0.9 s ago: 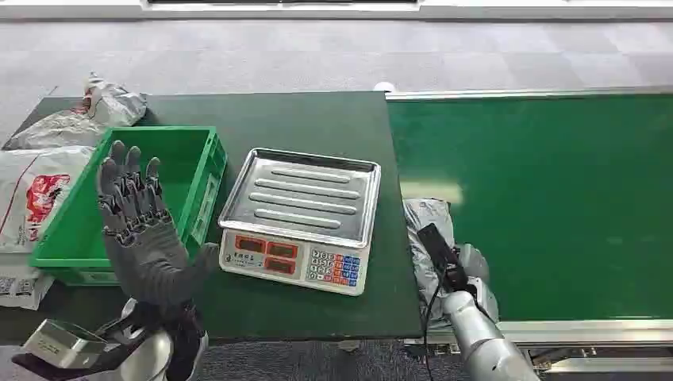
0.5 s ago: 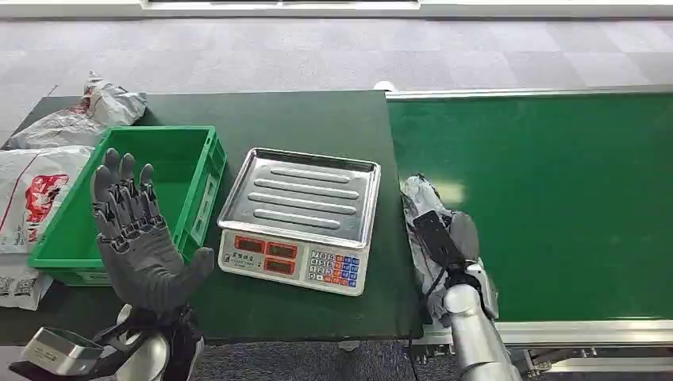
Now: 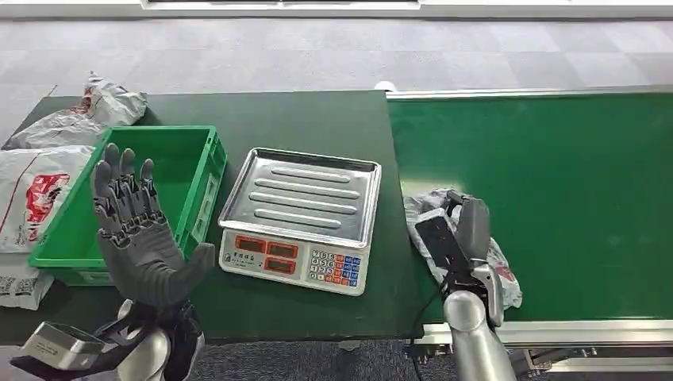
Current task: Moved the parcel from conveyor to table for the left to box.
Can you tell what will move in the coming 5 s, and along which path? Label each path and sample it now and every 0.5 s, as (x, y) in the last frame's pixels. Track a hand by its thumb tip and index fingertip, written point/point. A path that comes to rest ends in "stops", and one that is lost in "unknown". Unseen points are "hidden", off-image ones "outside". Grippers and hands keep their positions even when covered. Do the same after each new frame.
grey plastic parcel with red print: (459, 251) (452, 249) (448, 248) (446, 247) (429, 246) (414, 246) (411, 247) (422, 230) (410, 195) (342, 150) (293, 119)
left robot hand: (207, 248)/(103, 165) (211, 240)/(110, 157) (213, 243)/(116, 160) (211, 246)/(114, 163) (210, 246)/(113, 164) (209, 242)/(109, 159) (208, 237)/(104, 153) (206, 235)/(101, 152) (207, 235)/(102, 153) (221, 226)/(121, 142) (231, 218)/(136, 132)
right robot hand: (436, 221)/(449, 196) (447, 231)/(471, 206) (443, 256)/(467, 236) (442, 262)/(469, 241) (423, 258)/(442, 240) (404, 254)/(413, 237) (400, 251)/(406, 235) (412, 230)/(418, 210) (420, 201)/(434, 186) (370, 159)/(389, 146) (312, 130)/(328, 108)

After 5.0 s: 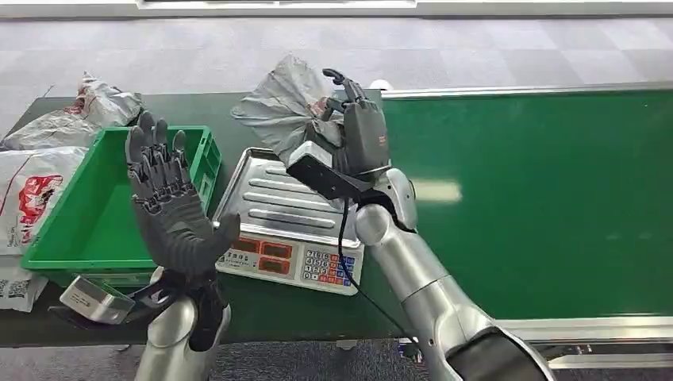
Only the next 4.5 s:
grey plastic parcel with red print: (293, 119) (298, 168) (291, 216) (296, 217) (300, 217) (305, 214) (311, 203) (283, 197) (231, 193) (180, 189)
left robot hand: (231, 218)/(136, 132) (234, 225)/(142, 138) (227, 229)/(134, 146) (251, 219)/(195, 146) (275, 208)/(257, 145) (286, 199)/(292, 150) (279, 193)/(285, 162) (248, 184)/(236, 164) (200, 174)/(158, 160) (153, 163)/(81, 155)
right robot hand: (312, 130)/(328, 108) (307, 149)/(314, 127) (288, 168)/(298, 119) (385, 163)/(442, 152) (482, 158)/(586, 185) (540, 152)/(671, 205) (537, 145)/(671, 204) (535, 142)/(671, 203) stops

